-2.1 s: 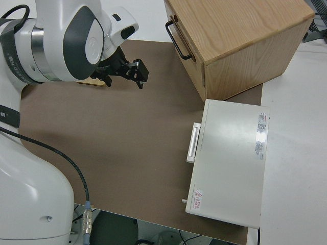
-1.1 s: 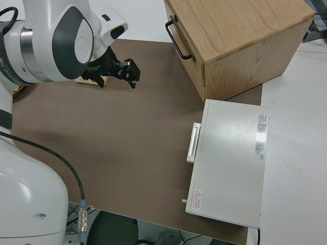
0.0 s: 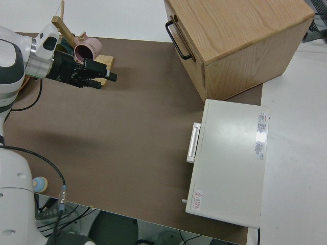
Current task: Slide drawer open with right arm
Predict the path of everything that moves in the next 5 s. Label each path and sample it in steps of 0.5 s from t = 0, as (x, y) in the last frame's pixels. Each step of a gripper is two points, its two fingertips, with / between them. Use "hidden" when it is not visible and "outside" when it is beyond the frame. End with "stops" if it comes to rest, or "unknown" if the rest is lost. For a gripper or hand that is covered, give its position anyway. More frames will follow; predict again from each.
wooden drawer with black handle: (223, 23) (223, 23) (223, 23) (223, 23) (223, 23) (223, 23) (223, 23) (223, 23) (223, 23) (220, 24) (217, 26)
robot's right gripper: (116, 79)/(101, 87) (117, 69)/(110, 80) (109, 57)/(111, 72) (113, 47)/(118, 63) (132, 33)/(137, 50) (149, 26)/(152, 44) (159, 24)/(162, 42) (167, 23)/(170, 40) (174, 24)/(176, 37) (176, 27)/(176, 33) (170, 32)/(170, 36)

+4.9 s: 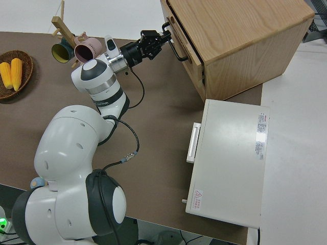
wooden drawer with black handle: (219, 25) (205, 31) (192, 38) (179, 44) (169, 49) (159, 54) (154, 57) stops
small green packet: hidden hidden hidden (168, 62) (158, 67) (149, 72) (144, 75) stops
robot's right gripper: (171, 32)/(171, 35) (160, 37)/(161, 40) (144, 45)/(145, 48) (130, 52)/(131, 55) (118, 60)/(118, 62) (108, 65)/(109, 68) (105, 68)/(106, 71) (92, 66)/(98, 77) (90, 67)/(96, 80) (84, 79)/(85, 91) (83, 81)/(74, 92)

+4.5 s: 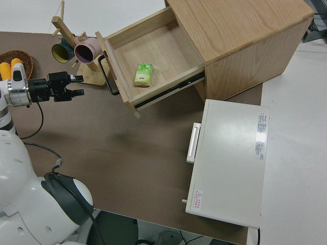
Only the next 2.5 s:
robot's right gripper: (83, 79)/(84, 92) (83, 81)/(74, 92) (94, 82)/(74, 87) (117, 85)/(90, 85) (140, 97)/(111, 95) (142, 97)/(113, 95)

